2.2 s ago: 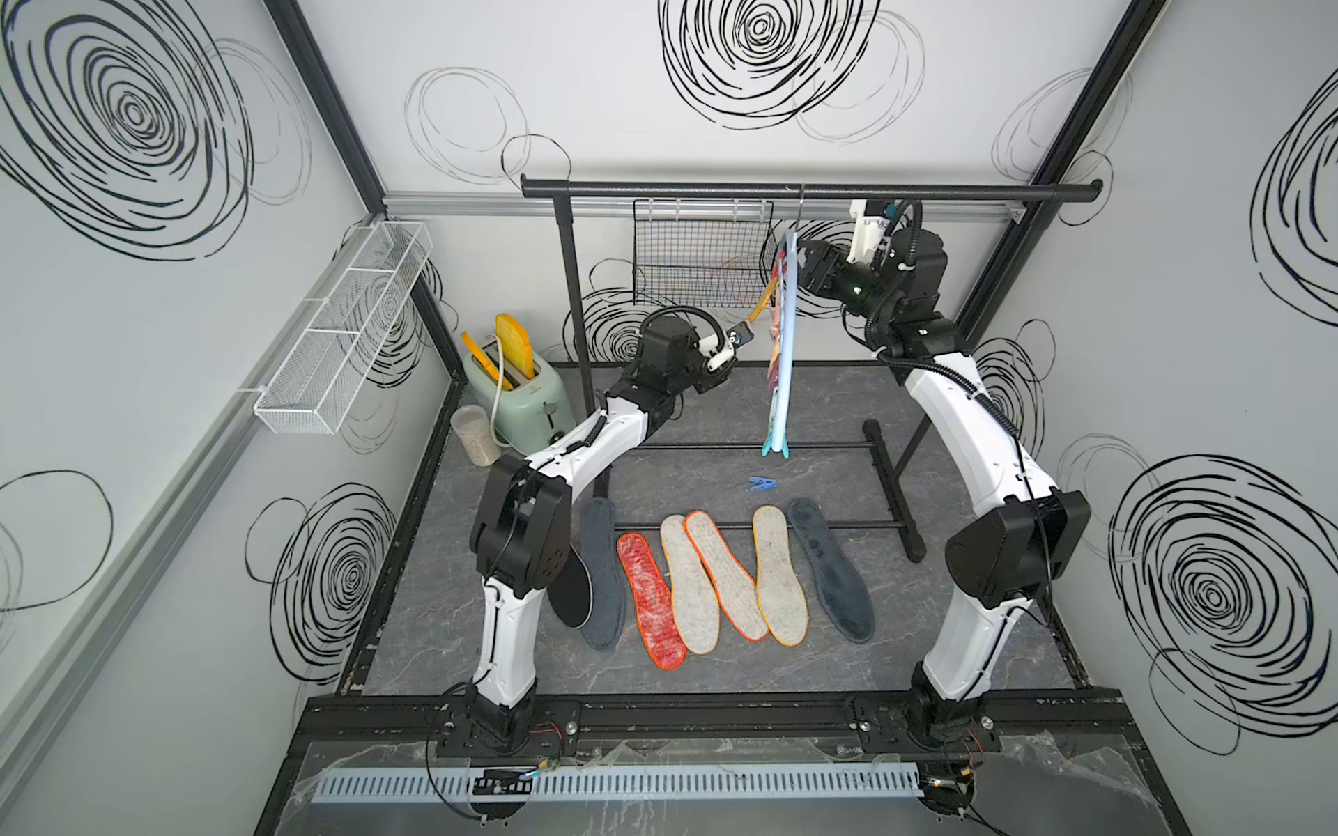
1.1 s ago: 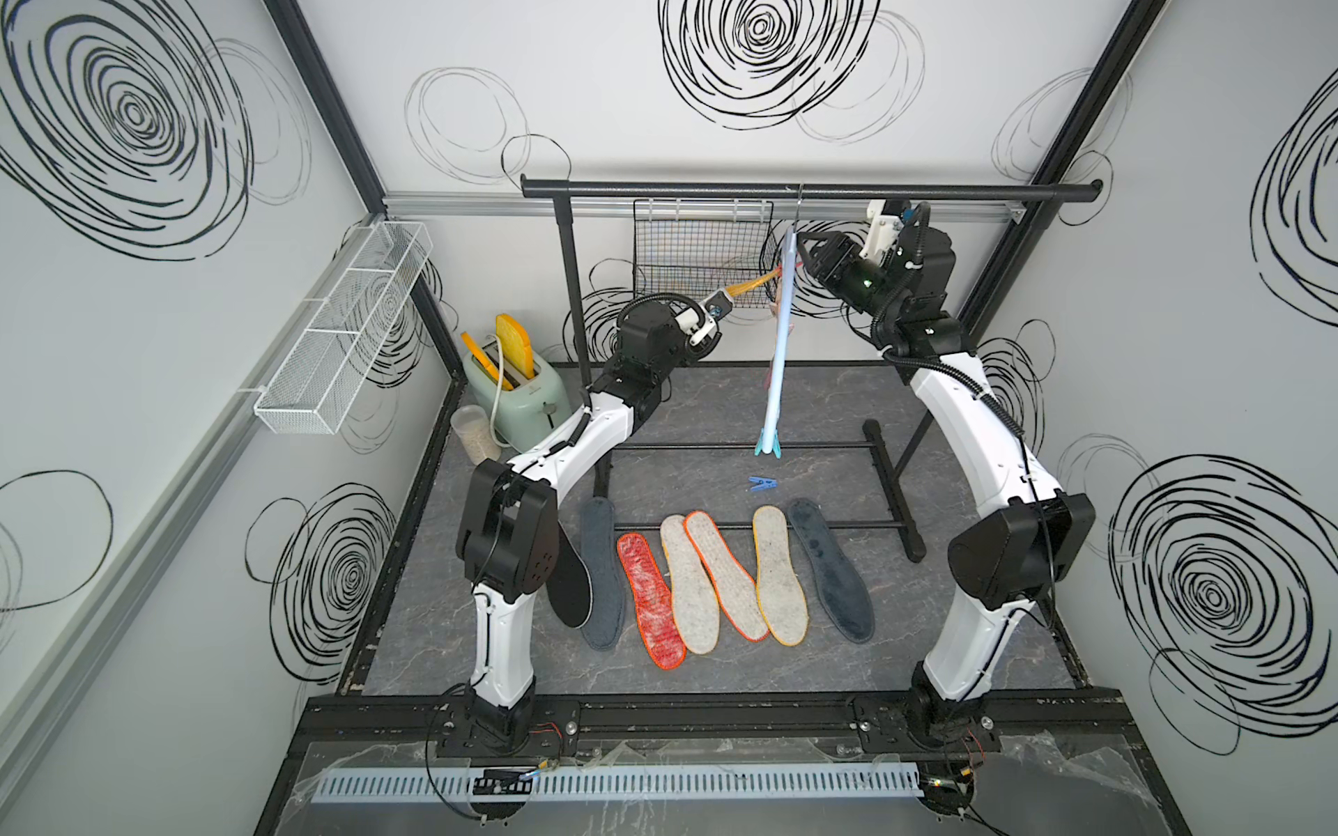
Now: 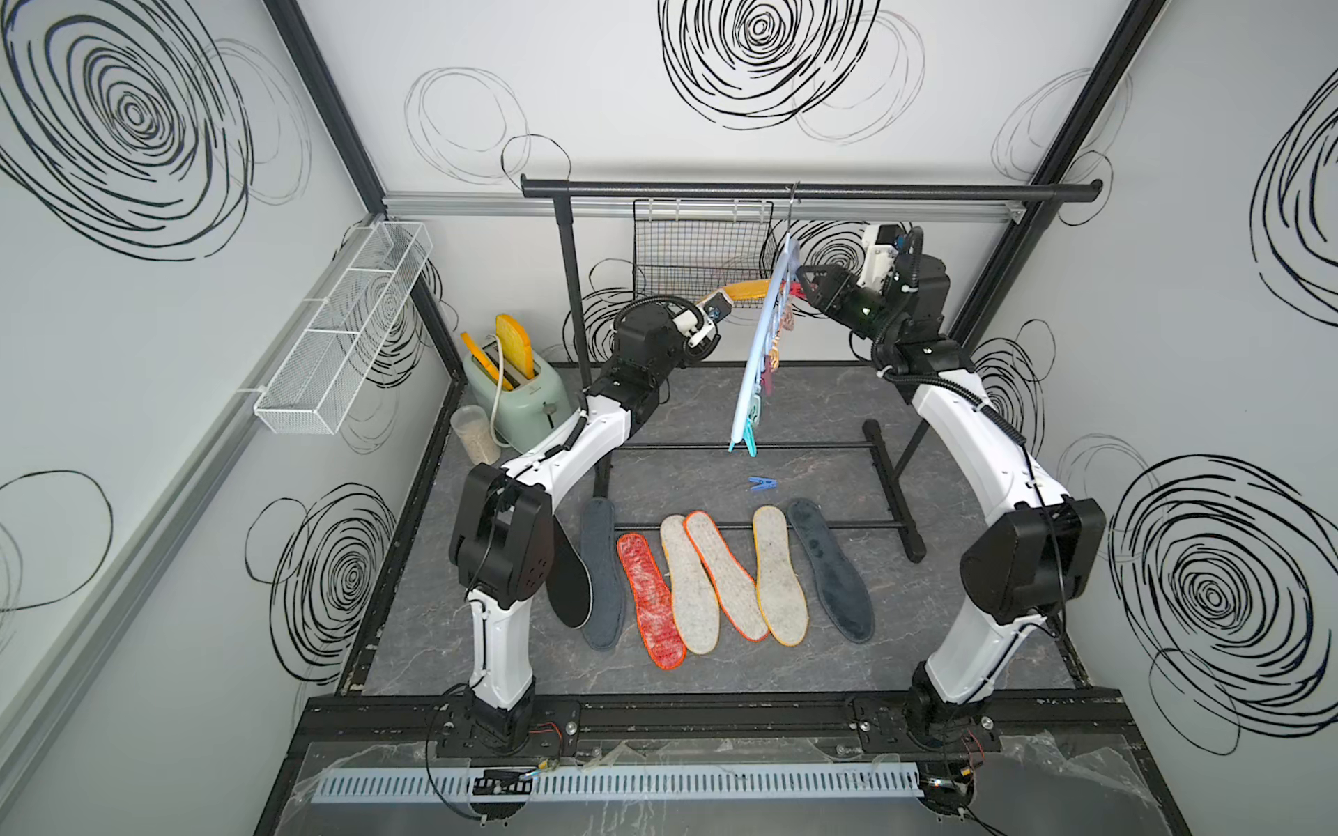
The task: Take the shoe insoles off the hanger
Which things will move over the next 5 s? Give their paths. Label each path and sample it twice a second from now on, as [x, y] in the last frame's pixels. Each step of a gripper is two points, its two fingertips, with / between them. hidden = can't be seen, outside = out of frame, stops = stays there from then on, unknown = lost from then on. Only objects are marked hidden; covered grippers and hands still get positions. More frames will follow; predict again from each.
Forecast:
white insole with orange-yellow backing: [748, 291] [746, 291] [744, 295] [743, 295] [742, 295] [742, 297] [742, 300] [742, 301] [739, 299] [735, 302] [729, 319]
light blue hanger with clips: [765, 339] [744, 334] [744, 334] [745, 334] [746, 334] [744, 334] [742, 335] [740, 336] [724, 328] [708, 324] [710, 324]
robot's right gripper: [802, 267]/[817, 277] [813, 288]/[839, 263] [812, 316]/[826, 282] [806, 303]/[813, 277] [803, 293]/[806, 282] stops

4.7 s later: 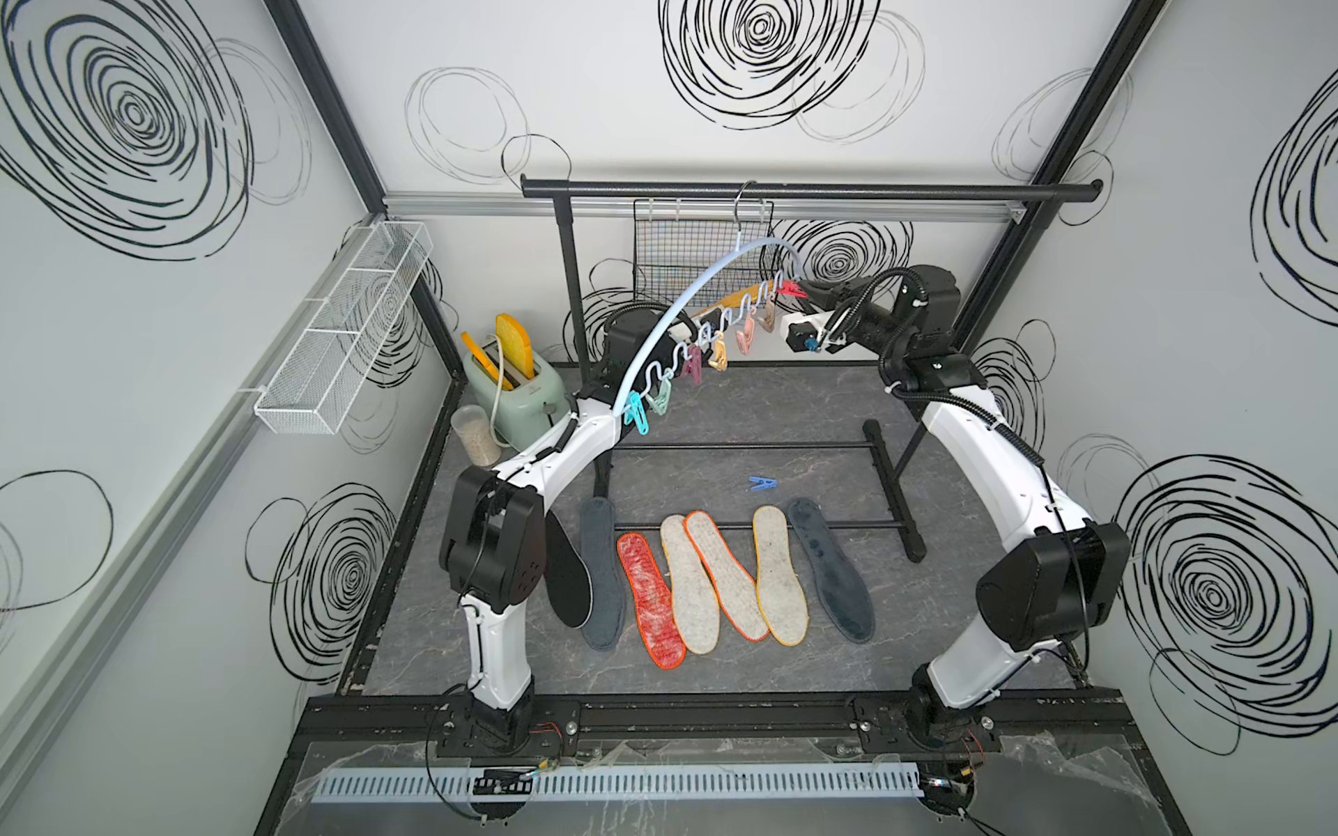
white insole with orange-yellow backing: [734, 303] [725, 332] [705, 386] [708, 448] [808, 527] [865, 540] [848, 558] [857, 579] [849, 571] stops
light blue hanger with clips: [707, 324] [713, 324] [711, 324] [715, 323] stops
robot's left gripper: [700, 317]/[701, 320] [697, 342]/[699, 345] [690, 381]/[691, 383] [696, 469]/[698, 470] [818, 544]/[820, 544] [882, 544]/[895, 543] [836, 582]/[862, 583] [851, 573]/[884, 590] [762, 585]/[804, 612] [635, 526]/[679, 542] [507, 514]/[563, 505]
robot's right gripper: [797, 294]/[800, 283] [793, 312]/[802, 273] [811, 323]/[848, 269] [868, 371]/[934, 354] [897, 406]/[955, 409] [905, 414]/[966, 422] [901, 414]/[962, 422] [898, 414]/[958, 422] [893, 417]/[951, 424] [870, 465]/[924, 475] [883, 474]/[938, 488]

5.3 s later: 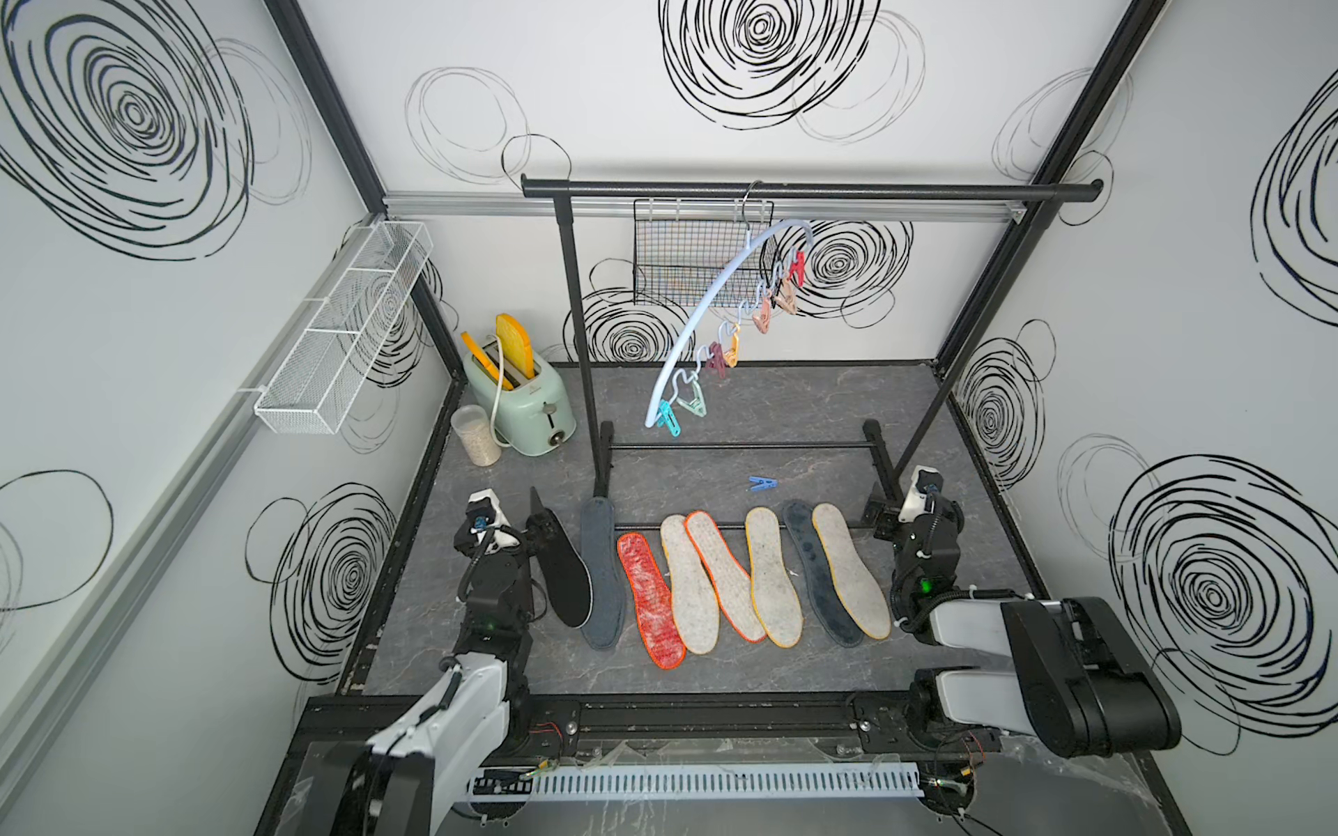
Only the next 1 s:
robot's left gripper: [478, 507]/[533, 491] [516, 485]/[567, 482] [523, 471]/[574, 472]

